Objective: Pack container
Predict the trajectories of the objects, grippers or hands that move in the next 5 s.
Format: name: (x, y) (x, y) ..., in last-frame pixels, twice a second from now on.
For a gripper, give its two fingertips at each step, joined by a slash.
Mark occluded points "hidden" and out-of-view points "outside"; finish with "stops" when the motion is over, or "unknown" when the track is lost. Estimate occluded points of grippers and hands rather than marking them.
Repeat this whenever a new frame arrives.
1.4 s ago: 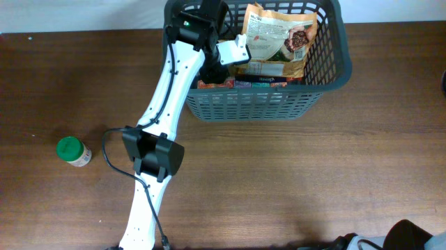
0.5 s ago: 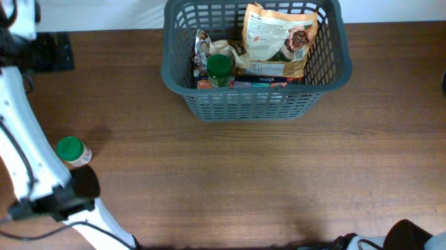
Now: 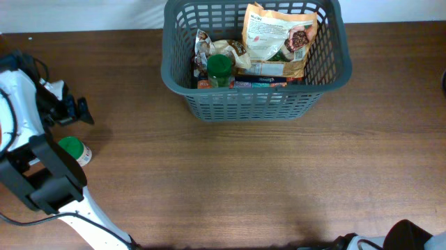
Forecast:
green-lidded jar with white label: (74, 151) (75, 151) (77, 151) (78, 151) (70, 76) (197, 28) (239, 58) (242, 71) (240, 79) (239, 87) (236, 91)
robot's left gripper: (59, 136)/(92, 123) (62, 157)/(94, 145) (71, 163)/(93, 154) (74, 161)/(92, 154) (57, 86)/(77, 82) (183, 3)/(201, 22) (228, 52)/(237, 69) (238, 62)/(245, 79) (246, 68)/(250, 85) (239, 71)/(243, 87) (247, 43)/(260, 75)

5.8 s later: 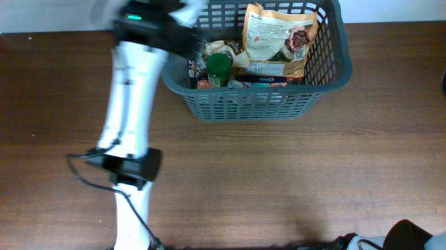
robot's left gripper: (154, 30)/(191, 45) (47, 55)/(88, 47) (40, 57)/(82, 48) (40, 57)/(82, 47) (40, 57)/(82, 48) (40, 57)/(82, 47) (40, 57)/(82, 47) (40, 57)/(82, 47) (76, 40)/(120, 37) (90, 60)/(142, 63) (122, 148)/(161, 150)
robot's right gripper: outside outside (418, 76)/outside (350, 202)/(395, 212) (361, 158)/(408, 163) (344, 144)/(384, 146) (326, 147)/(360, 149) stops

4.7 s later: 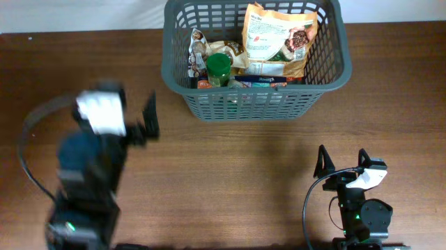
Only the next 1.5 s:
robot's left gripper: (101, 88)/(149, 90) (123, 158)/(161, 159) (114, 161)/(151, 158) (113, 161)/(151, 158)

